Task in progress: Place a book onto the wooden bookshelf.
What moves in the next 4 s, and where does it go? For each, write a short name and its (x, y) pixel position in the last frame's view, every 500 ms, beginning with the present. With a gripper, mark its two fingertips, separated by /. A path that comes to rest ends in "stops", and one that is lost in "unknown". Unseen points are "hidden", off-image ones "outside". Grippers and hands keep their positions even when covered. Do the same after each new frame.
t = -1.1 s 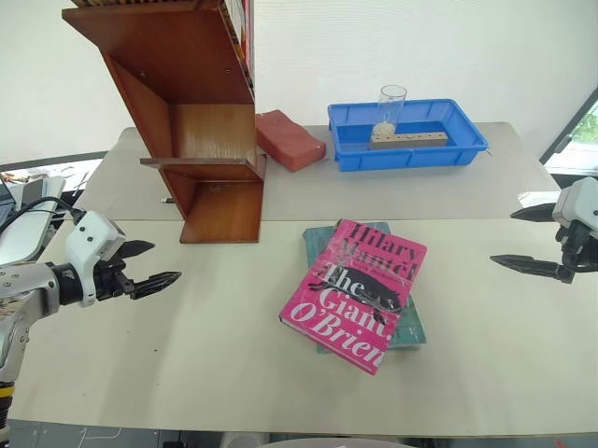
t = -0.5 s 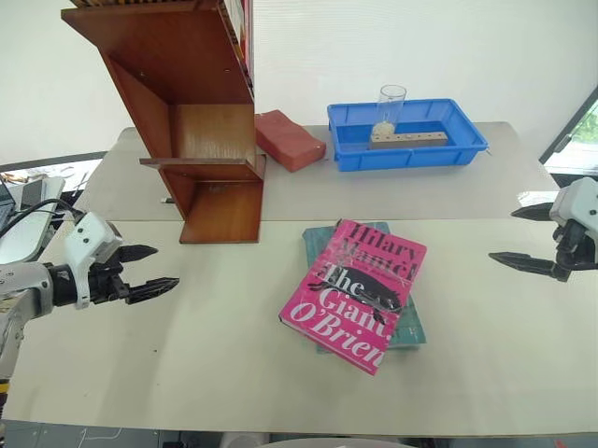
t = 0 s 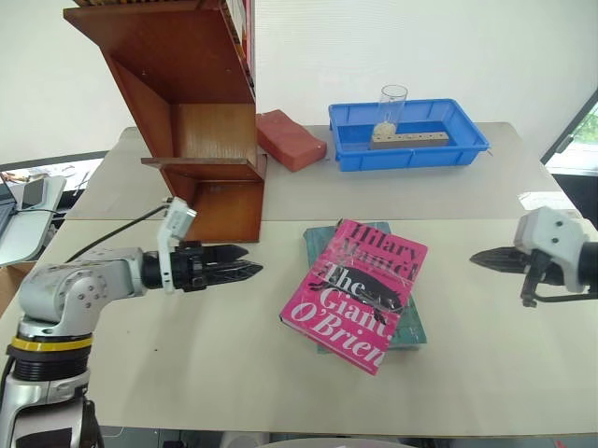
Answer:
pink hardcover book: (355, 293) (351, 293) (335, 287) (336, 249) (360, 122) (264, 137) (212, 148) (208, 145) (208, 145)
left gripper: (249, 252)/(263, 268) (305, 273)/(310, 274) (318, 273)/(323, 269) (311, 237)/(317, 239) (327, 112)/(338, 139) (263, 126)/(263, 145) (216, 132)/(216, 161) (186, 93)/(197, 156) (187, 161)/(209, 218)
right gripper: (473, 257)/(469, 259) (428, 286)/(424, 288) (394, 279)/(391, 277) (410, 259)/(407, 258) (467, 200)/(464, 199) (440, 160)/(436, 159) (420, 143)/(417, 142) (421, 141)/(418, 140) (428, 189)/(425, 190)

